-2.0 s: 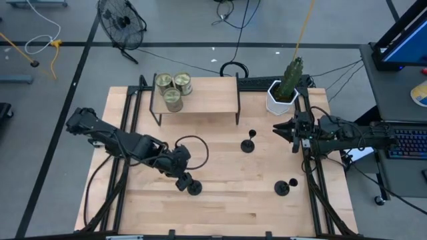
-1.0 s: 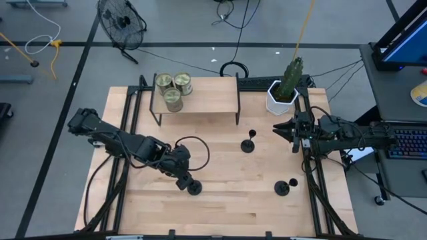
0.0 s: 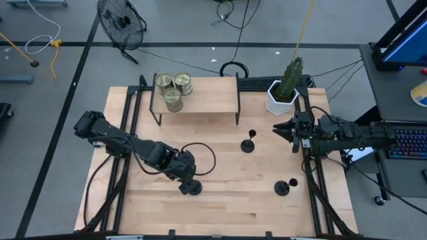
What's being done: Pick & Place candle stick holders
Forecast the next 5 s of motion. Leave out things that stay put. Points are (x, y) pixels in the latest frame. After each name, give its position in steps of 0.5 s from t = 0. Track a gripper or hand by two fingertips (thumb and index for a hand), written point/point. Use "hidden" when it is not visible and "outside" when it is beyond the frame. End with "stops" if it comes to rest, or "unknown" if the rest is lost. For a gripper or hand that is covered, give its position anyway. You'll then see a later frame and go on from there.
black candlestick holder: (193, 186) (193, 186) (193, 187) (207, 164) (214, 137) (212, 111) (210, 86) (209, 79) (211, 89) (214, 101) (216, 110)
robot's left gripper: (181, 172)/(190, 185) (183, 175)/(188, 181) (184, 180)/(185, 181) (200, 164)/(200, 164) (204, 120)/(205, 120) (200, 87)/(200, 87) (202, 72)/(203, 73) (200, 75)/(200, 75) (200, 85)/(201, 86) (203, 96)/(204, 96) (206, 104)/(207, 105)
robot's right gripper: (273, 129)/(273, 126) (273, 129)/(273, 126) (273, 129)/(273, 126) (273, 129)/(273, 126) (273, 129)/(273, 126) (273, 130)/(273, 126) (273, 130)/(273, 126) (273, 129)/(273, 126) (269, 113)/(270, 110) (250, 114)/(251, 110) (233, 112)/(234, 107)

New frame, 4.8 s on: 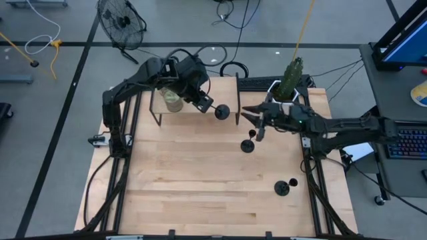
robot's left gripper: (205, 102)/(206, 102) (206, 106)/(207, 106) (206, 106)/(207, 106) (206, 106)/(207, 107) (211, 108)/(212, 108) (214, 111)/(214, 112) (213, 111)/(214, 112) (213, 110)/(214, 111) (212, 107)/(213, 107) stops
robot's right gripper: (241, 111)/(242, 107) (223, 113)/(225, 104) (211, 114)/(214, 102) (209, 113)/(211, 102) (209, 112)/(211, 103) (209, 112)/(210, 105) stops

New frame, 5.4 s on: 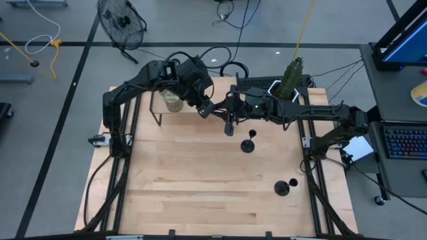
black candlestick holder: (219, 112) (219, 112) (219, 111) (219, 111) (219, 110) (220, 94) (221, 80) (222, 74) stops
robot's left gripper: (211, 106)/(211, 107) (211, 107)/(211, 107) (212, 105)/(212, 106) (212, 103)/(214, 105) (206, 96)/(211, 102) (193, 84)/(199, 91) (189, 83)/(195, 92) (182, 82)/(188, 91) (178, 90)/(184, 98) (169, 102)/(174, 110) (168, 110)/(171, 117)
robot's right gripper: (209, 111)/(210, 107) (209, 110)/(210, 108) (210, 108)/(210, 107) (210, 107)/(210, 106) (210, 106)/(210, 105) (213, 83)/(213, 82) (213, 65)/(213, 65) (215, 61)/(216, 60) (217, 59)/(217, 59) stops

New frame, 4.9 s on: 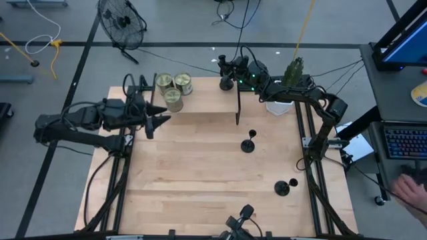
human hand: (392, 193)/(395, 181) (387, 179)/(391, 170) (396, 195)/(402, 183) outside outside outside outside outside outside outside outside
robot's right gripper: (219, 62)/(219, 61) (219, 62)/(219, 62) (219, 62)/(219, 62) (218, 63)/(219, 62) (219, 63)/(219, 63) (218, 65)/(220, 63) (217, 66)/(221, 62) (216, 67)/(222, 61) (216, 66)/(224, 59) (216, 64)/(224, 56) (221, 55)/(230, 47)

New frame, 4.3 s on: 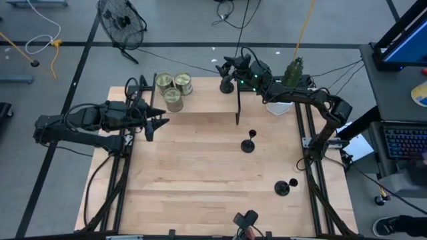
human hand: outside outside outside outside outside outside outside outside (398, 178)/(378, 186) (406, 174)/(391, 181) outside
robot's right gripper: (216, 65)/(224, 57) (218, 59)/(226, 52) (224, 60)/(232, 49) (232, 90)/(237, 78) (243, 121)/(245, 107) (253, 141)/(252, 128) (261, 145)/(260, 134) (260, 146)/(258, 136) (259, 145)/(257, 134) (257, 146)/(259, 131) (257, 141)/(260, 127)

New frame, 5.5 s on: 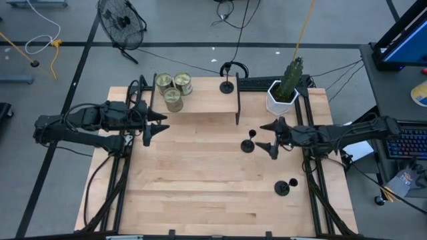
black candlestick holder: (249, 142) (249, 142) (249, 142) (249, 142) (248, 141) (246, 140) (244, 138) (241, 133) (238, 117) (230, 97) (219, 87)
robot's right gripper: (255, 142)/(260, 127) (252, 142)/(258, 127) (247, 140)/(254, 126) (244, 138)/(252, 125) (245, 136)/(251, 127) (247, 134)/(250, 128) (245, 130)/(248, 126) (251, 122)/(252, 118) (250, 109)/(252, 104) (235, 89)/(238, 84) (217, 78)/(221, 73)

